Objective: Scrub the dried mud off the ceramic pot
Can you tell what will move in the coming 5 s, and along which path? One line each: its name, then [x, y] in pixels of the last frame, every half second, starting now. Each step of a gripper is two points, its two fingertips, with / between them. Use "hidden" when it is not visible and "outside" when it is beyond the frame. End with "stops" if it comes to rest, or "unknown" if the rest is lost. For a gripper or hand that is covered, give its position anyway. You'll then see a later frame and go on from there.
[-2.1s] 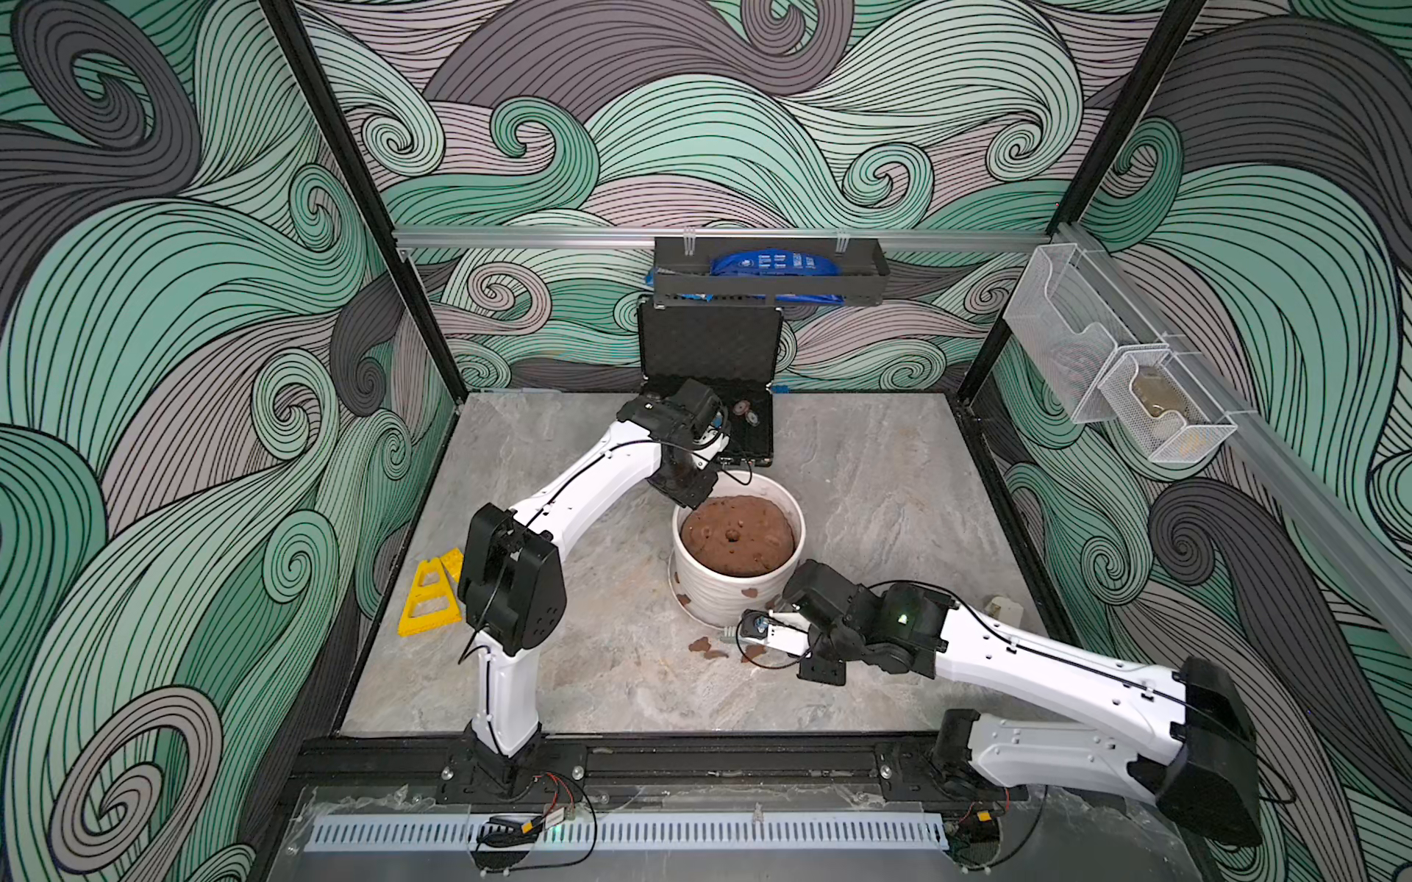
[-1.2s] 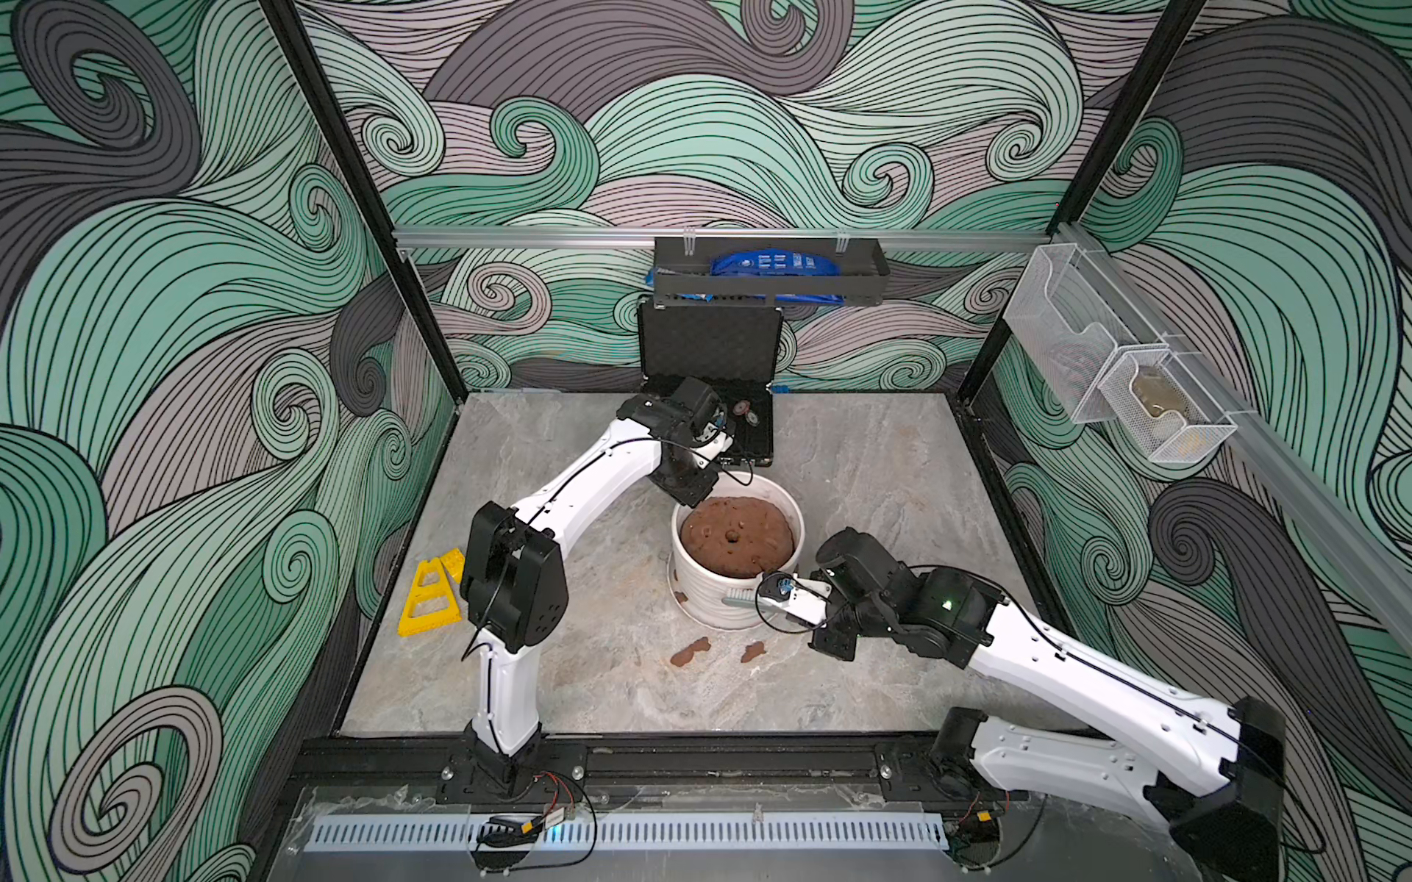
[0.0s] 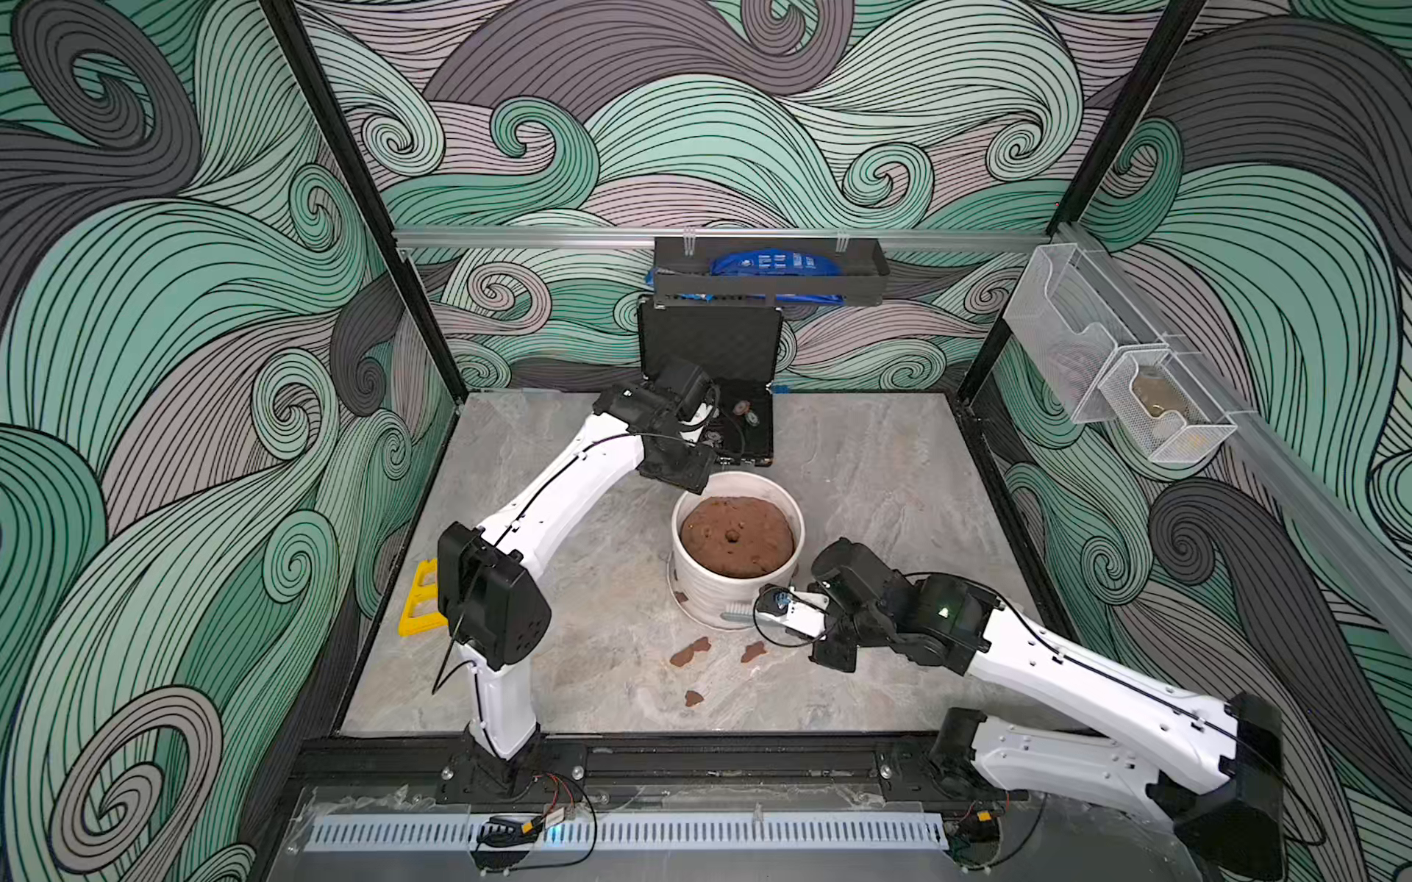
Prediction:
grey-green scrub brush: [761, 613] [760, 612] [759, 611] [755, 612] [752, 613] [748, 616] [747, 623] [753, 629] [752, 627] [740, 631] [710, 624]
robot's left gripper: [676, 474]/[707, 484] [657, 530]/[692, 525] [675, 550]/[694, 546] [674, 552]/[684, 549] [673, 532]/[680, 532] [677, 518]/[684, 519] [677, 516]/[684, 518] [684, 504]/[690, 508] stops
robot's right gripper: [789, 631]/[789, 628] [786, 629]/[786, 625] [787, 627]/[787, 623] [785, 625]/[785, 621] [775, 628]/[775, 624] [776, 627]/[776, 624] [781, 642]/[781, 639] [785, 642]/[785, 638] [787, 637]/[787, 634] [783, 668]/[782, 665] [744, 647]/[744, 643]

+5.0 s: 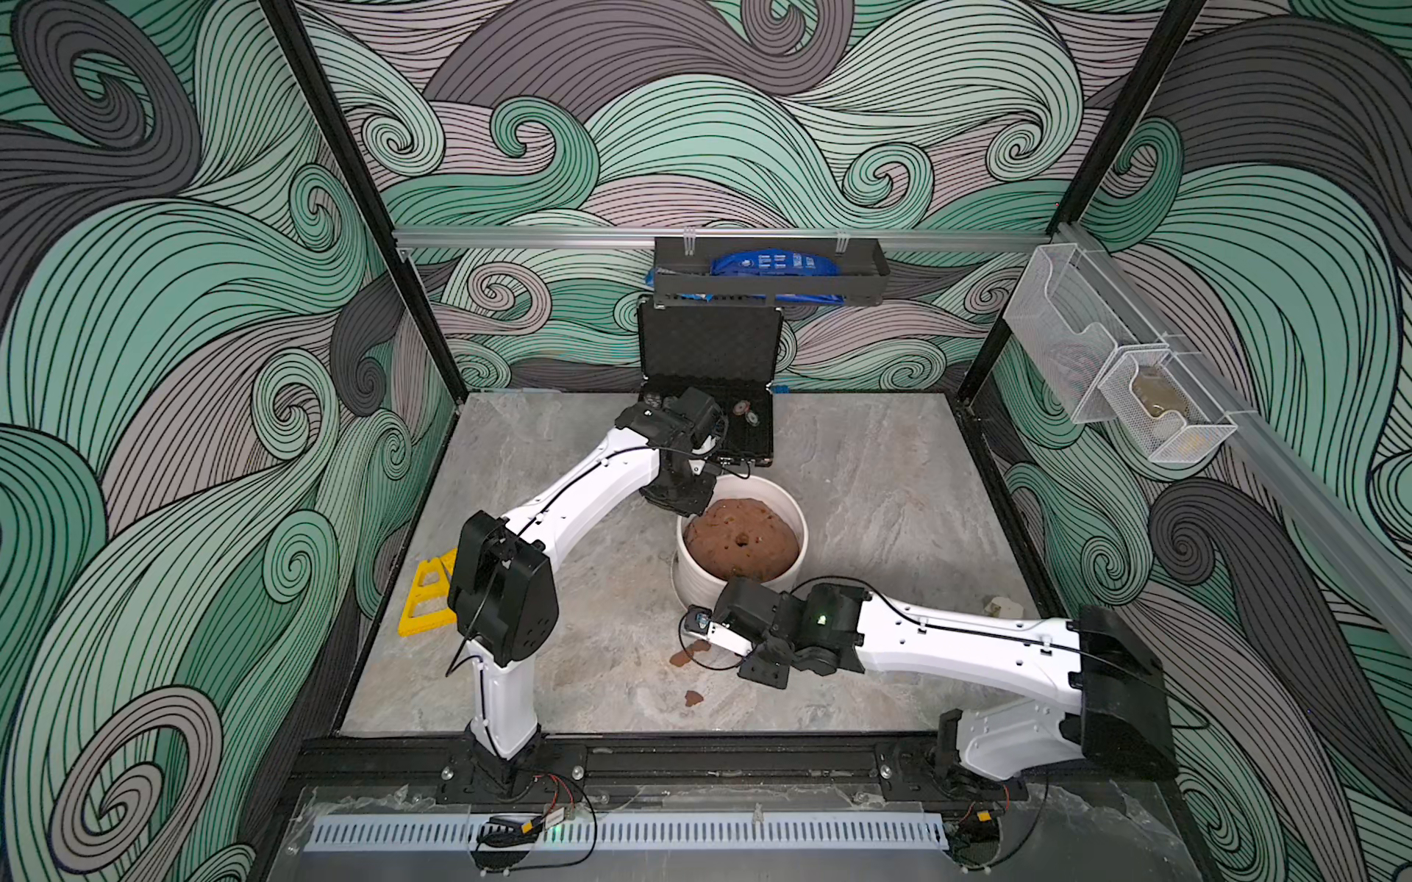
grey-green scrub brush: [710, 624] [701, 607] [703, 610] [708, 621] [706, 617] [696, 603] [681, 589] [697, 600] stops
robot's right gripper: [744, 647]/[744, 643] [745, 638]/[746, 635] [747, 642]/[749, 639] [774, 678]/[776, 675] [768, 662]/[770, 659] [752, 653]/[754, 650] [705, 629]/[706, 626] [741, 646]/[743, 644] [760, 654]/[761, 651] [720, 627]/[721, 624] [716, 641]/[717, 638]

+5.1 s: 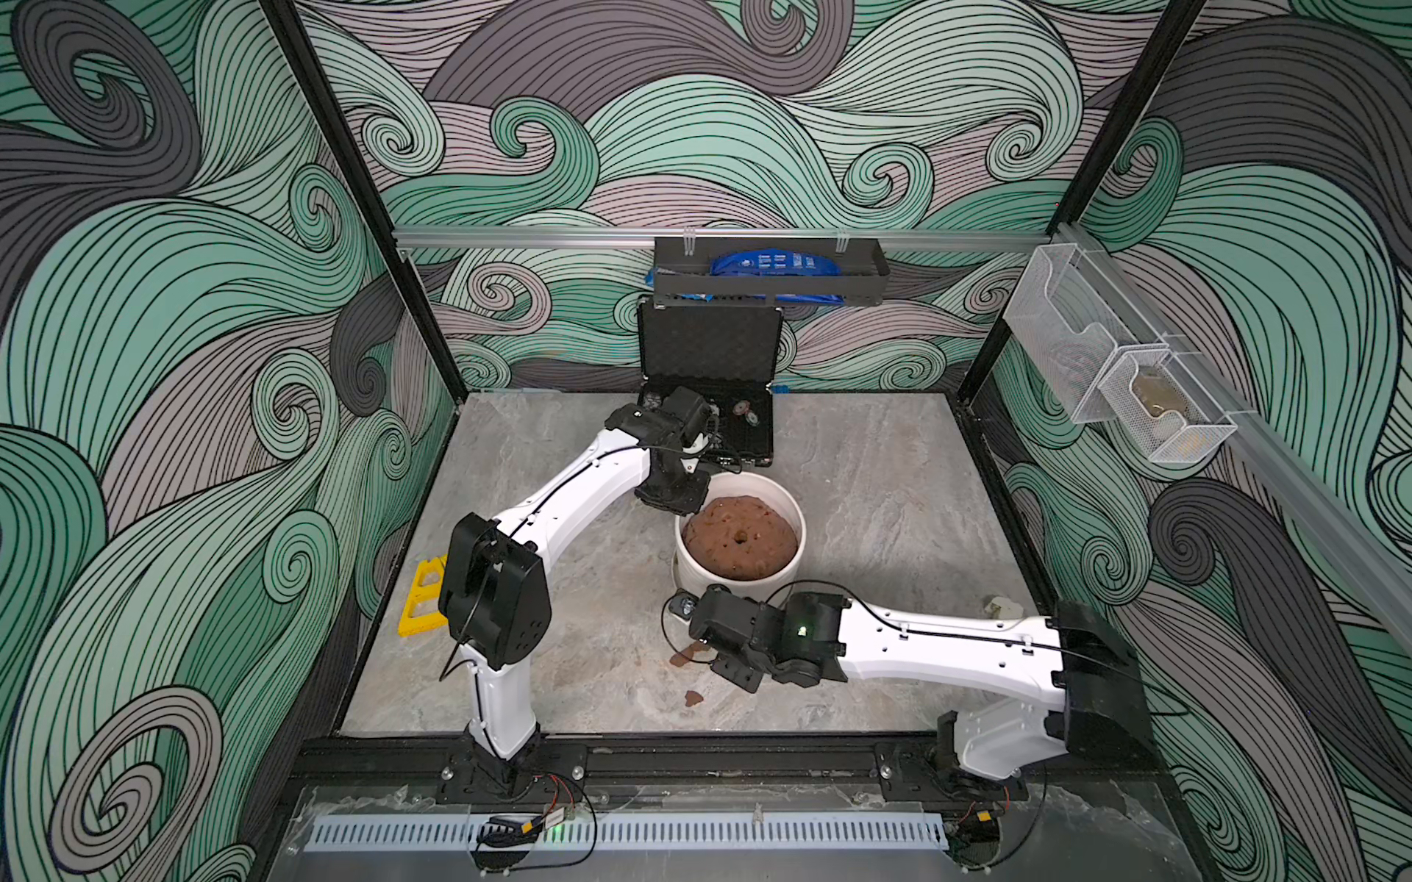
grey-green scrub brush: [693, 604] [715, 615] [721, 612] [725, 603] [734, 589] [746, 582] [747, 580] [746, 580] [729, 605] [737, 592] [750, 573]
robot's left gripper: [683, 508]/[690, 509] [682, 503]/[688, 506] [683, 493]/[688, 496] [683, 481]/[703, 494] [653, 512]/[694, 516] [660, 542]/[693, 540] [656, 550]/[682, 549] [660, 557]/[675, 556] [663, 535]/[669, 535] [667, 508]/[672, 510] [678, 499]/[682, 503]
robot's right gripper: [725, 640]/[726, 637] [742, 648]/[743, 644] [741, 641]/[742, 637] [746, 628]/[747, 625] [757, 613]/[758, 609] [767, 606]/[768, 603] [766, 605]/[767, 602] [764, 606]/[765, 603] [754, 630]/[755, 626] [755, 623]/[756, 619] [769, 595]/[770, 592]

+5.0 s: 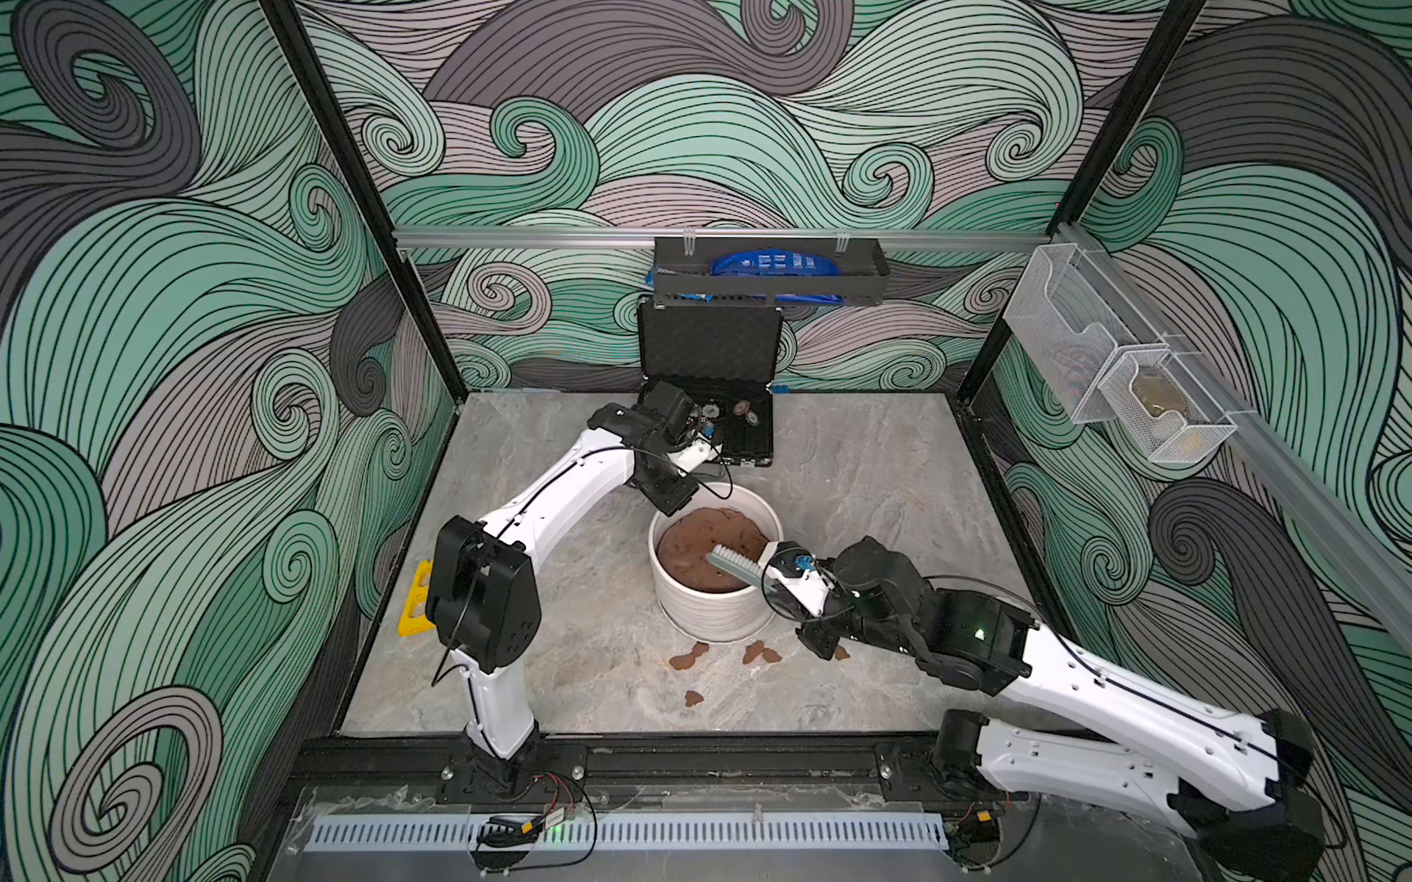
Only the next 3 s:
grey-green scrub brush: [750, 573] [830, 540] [824, 551] [813, 561] stops
robot's left gripper: [678, 499]/[682, 503] [681, 480]/[698, 497] [627, 460]/[676, 489] [541, 505]/[599, 511] [518, 519]/[574, 516] [535, 505]/[588, 507] [530, 504]/[582, 506]
robot's right gripper: [769, 595]/[770, 592] [838, 551]/[841, 550] [821, 570]/[823, 570] [807, 559]/[823, 560] [860, 490]/[907, 494] [882, 510]/[936, 514] [864, 503]/[918, 497]

